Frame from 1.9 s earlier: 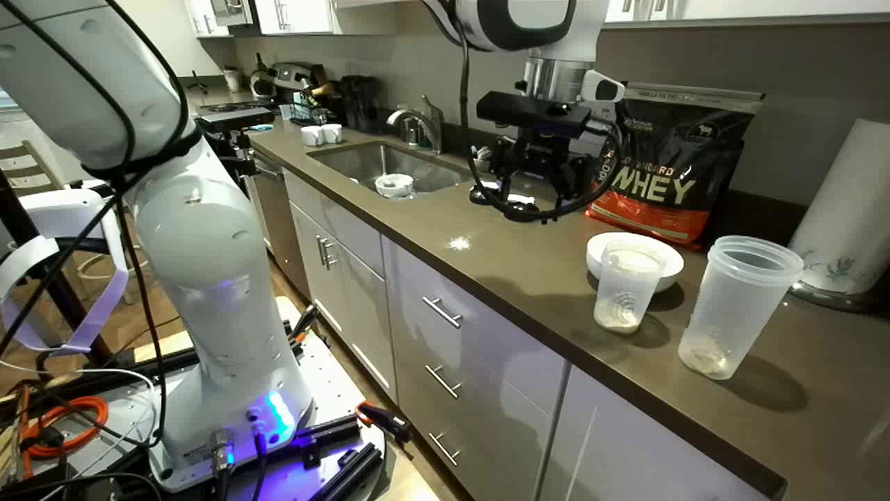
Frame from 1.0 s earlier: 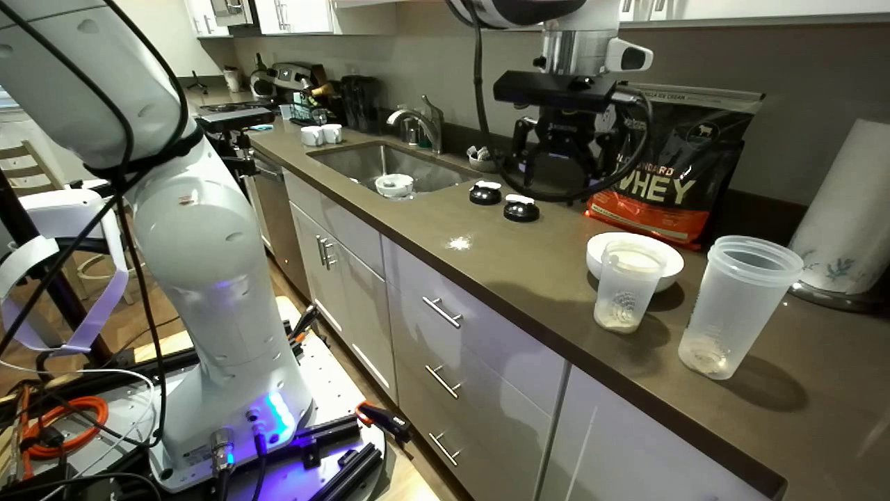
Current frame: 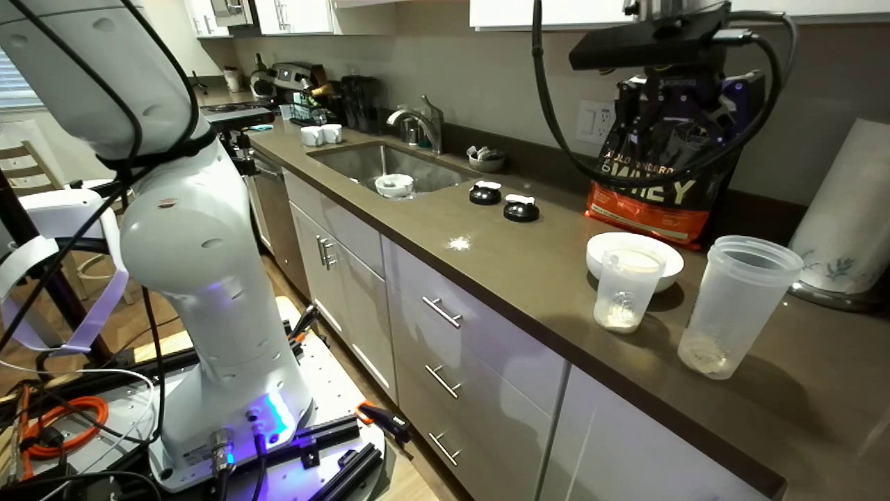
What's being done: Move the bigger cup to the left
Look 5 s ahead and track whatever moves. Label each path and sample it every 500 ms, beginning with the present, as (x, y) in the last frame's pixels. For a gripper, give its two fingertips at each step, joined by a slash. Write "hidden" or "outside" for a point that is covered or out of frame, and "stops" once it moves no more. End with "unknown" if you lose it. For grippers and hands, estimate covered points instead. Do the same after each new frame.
gripper: (716, 172)/(648, 162) (804, 212)/(721, 190) (802, 266)/(732, 229) (789, 274)/(731, 233) (788, 274)/(731, 235) (810, 281)/(756, 243) (815, 300)/(764, 259) (817, 301)/(765, 259) (799, 298)/(763, 267) (792, 297)/(762, 270) (804, 303)/(777, 278)

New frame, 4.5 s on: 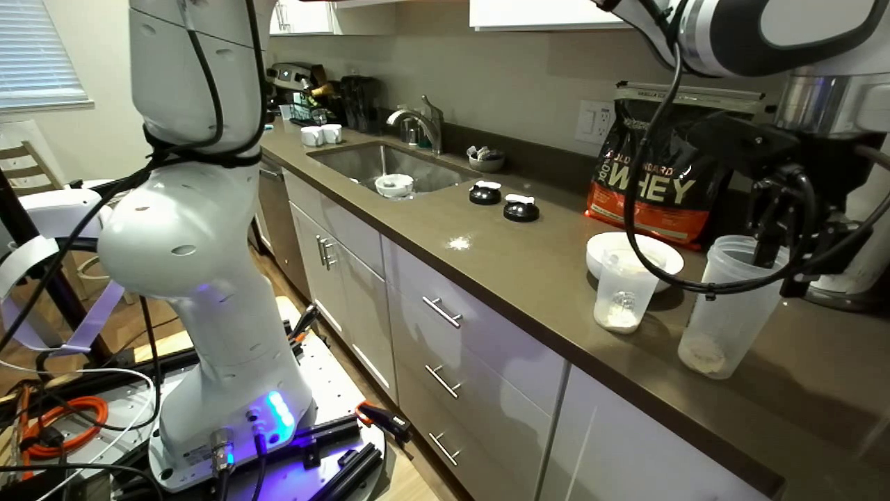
tall translucent plastic cup: (734, 305) (747, 307) (759, 310) (752, 306) (760, 280) (780, 245) (785, 191) (746, 154) (686, 143) (631, 143) (584, 149)
gripper: (791, 297)/(763, 270) (806, 304)/(778, 278) (804, 307)/(790, 293) (794, 296)/(790, 292) (799, 265)/(795, 262) (827, 219)/(822, 216) (832, 153)/(826, 152) (787, 115)/(782, 113) (720, 110)/(715, 109) (659, 111)/(655, 110) (610, 124)/(607, 122)

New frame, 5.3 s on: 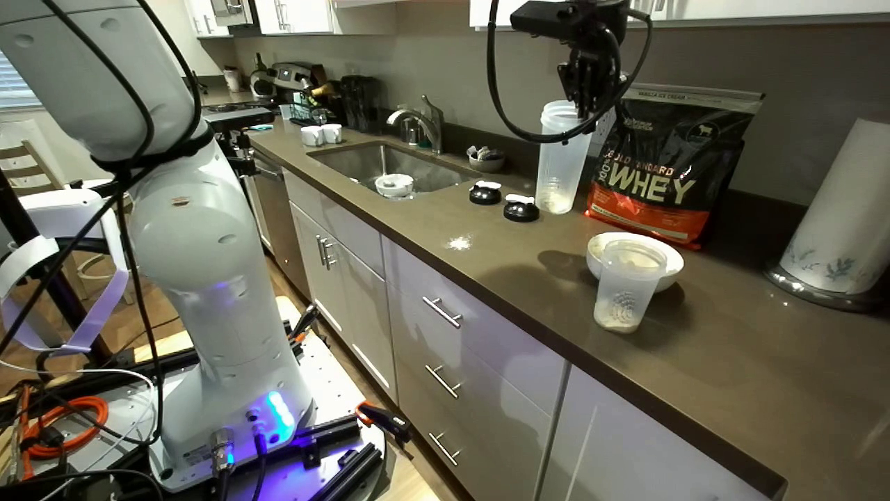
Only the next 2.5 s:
tall translucent plastic cup: (562, 156) (540, 177) (529, 195) (526, 213) stops
gripper: (589, 133)/(586, 131) (565, 153)/(562, 151) (552, 173)/(549, 172) (549, 193)/(546, 192) (548, 200)/(538, 197) (553, 197)/(526, 188)

